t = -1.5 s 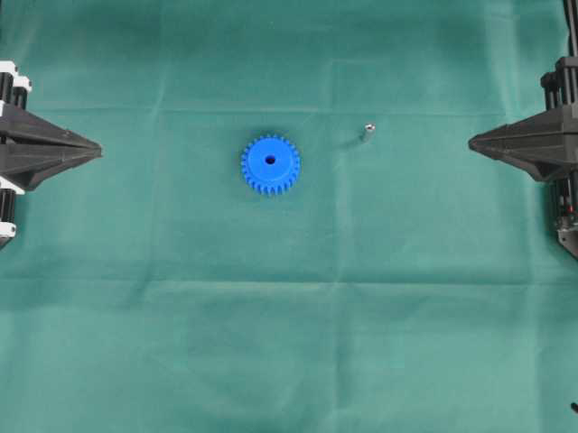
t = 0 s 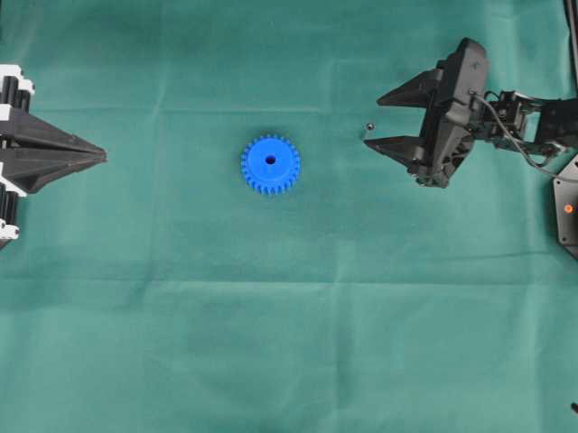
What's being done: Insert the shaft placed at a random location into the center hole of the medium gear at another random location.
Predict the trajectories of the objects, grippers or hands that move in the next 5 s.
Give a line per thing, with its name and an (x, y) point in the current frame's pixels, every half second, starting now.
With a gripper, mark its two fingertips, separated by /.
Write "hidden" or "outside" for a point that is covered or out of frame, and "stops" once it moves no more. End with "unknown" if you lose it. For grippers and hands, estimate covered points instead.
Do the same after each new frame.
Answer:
small metal shaft: (368, 133) (368, 132) (367, 130) (367, 127) (368, 114) (333, 123) (283, 136) (268, 144) (266, 149) (269, 146) (269, 152)
robot's right gripper: (361, 143)/(375, 96) (357, 146)/(371, 102) (363, 127)/(365, 120) (361, 122)/(363, 114) (365, 106)/(367, 99) (334, 117)/(336, 109) (269, 133)/(270, 125) (258, 139)/(259, 131) (257, 145)/(258, 138) (259, 141)/(260, 133) (259, 147)/(260, 140)

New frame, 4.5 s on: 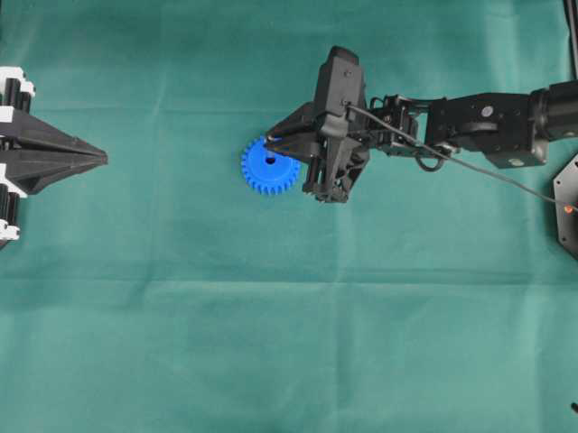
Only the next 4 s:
small metal shaft: (269, 146) (269, 152) (266, 153) (269, 148) (269, 151) (269, 154) (270, 157) stops
robot's right gripper: (259, 141)/(261, 133) (259, 148)/(260, 140) (257, 151)/(258, 143) (260, 143)/(262, 135) (256, 149)/(258, 141) (258, 150)/(259, 142) (262, 158)/(263, 150) (261, 158)/(263, 150) (255, 182)/(264, 131)

